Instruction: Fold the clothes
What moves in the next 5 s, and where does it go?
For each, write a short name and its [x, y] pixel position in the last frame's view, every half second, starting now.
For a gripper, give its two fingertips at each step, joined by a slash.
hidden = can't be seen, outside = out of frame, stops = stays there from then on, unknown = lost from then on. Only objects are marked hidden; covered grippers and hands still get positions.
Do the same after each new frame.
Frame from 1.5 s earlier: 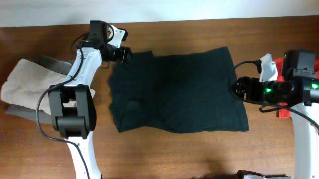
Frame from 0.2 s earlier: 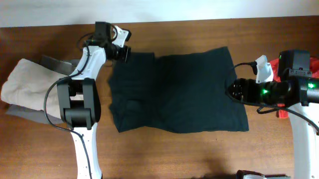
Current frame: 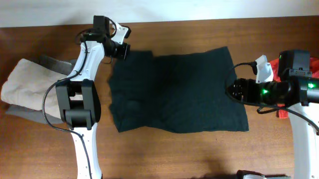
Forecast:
robot's left gripper: [130, 52]/[130, 52] [136, 73]/[136, 73] [135, 74]/[136, 74] [131, 79]/[133, 80] [132, 65]/[140, 67] [135, 70]/[137, 71] [135, 75]/[135, 75] [139, 79]/[139, 79] [134, 74]/[138, 75] [132, 75]/[138, 77] [122, 76]/[128, 77]

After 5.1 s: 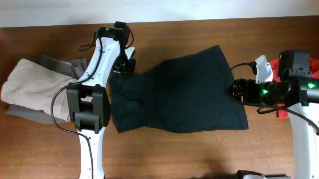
robot's left gripper: [123, 76]/[129, 77] [131, 82]/[131, 82] [128, 83]/[131, 84] [131, 80]/[135, 80] [138, 85]/[145, 87] [139, 92]/[139, 92] [133, 84]/[140, 87] [135, 92]/[135, 92] [132, 91]/[132, 91] [128, 92]/[136, 94] [135, 81]/[142, 84]

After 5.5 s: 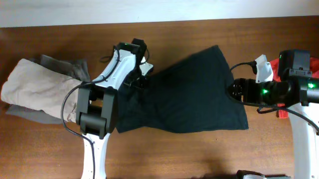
robot's left gripper: [141, 92]/[141, 92] [152, 98]/[156, 100] [153, 92]/[159, 95] [163, 60]/[170, 63] [156, 52]/[176, 62] [137, 50]/[159, 60] [93, 51]/[123, 55] [93, 55]/[125, 60] [94, 58]/[125, 62] stops
robot's right gripper: [226, 91]/[245, 94] [226, 91]/[245, 94] [226, 91]/[245, 94] [224, 96]/[246, 100] [224, 98]/[246, 102] [222, 94]/[243, 98] [220, 68]/[240, 73] [218, 49]/[236, 53] [212, 51]/[229, 51] [210, 53]/[225, 53] [208, 56]/[212, 56]

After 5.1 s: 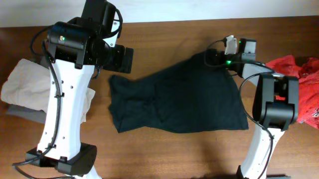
dark green t-shirt: [181, 96] [181, 96] [181, 96] [181, 96] [181, 96] [182, 96] [180, 99] [178, 102] stops
robot's right gripper: [211, 56]/[214, 56] [224, 51]/[228, 52] [220, 44]/[231, 44] [211, 49]/[222, 49] [211, 52]/[217, 52] [216, 53]/[216, 53] [220, 64]/[220, 64] [227, 81]/[228, 82] [233, 76]/[236, 77] [213, 67]/[225, 65] [205, 76]/[215, 70]

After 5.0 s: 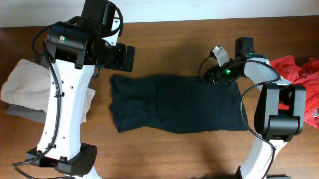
robot's right gripper: [205, 76]/[215, 70] [203, 80]/[210, 75] [206, 75]/[208, 74] [210, 78]/[211, 77] [207, 91]/[210, 90] [214, 79]/[227, 81] [219, 87]/[223, 88] [227, 91]/[227, 91] [211, 81]/[220, 84] [219, 91]/[219, 91] [228, 98]/[228, 98]

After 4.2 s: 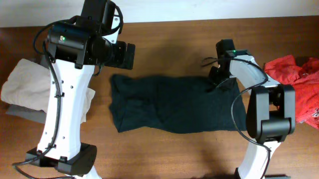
robot's left gripper: [99, 54]/[130, 58] [99, 54]/[130, 58] [99, 53]/[130, 57] [99, 53]/[130, 57] [93, 57]/[124, 62] [30, 97]/[72, 91] [99, 102]/[122, 98] [116, 101]/[134, 97] [122, 99]/[138, 92] [131, 100]/[142, 93] [131, 105]/[132, 105]
robot's right gripper: [212, 85]/[219, 87] [223, 94]/[223, 94] [226, 100]/[229, 101] [229, 104]/[237, 105] [234, 102]/[244, 105] [226, 80]/[242, 84] [226, 92]/[244, 99] [223, 95]/[240, 103] [224, 93]/[239, 100] [224, 94]/[238, 101] [227, 93]/[237, 98]

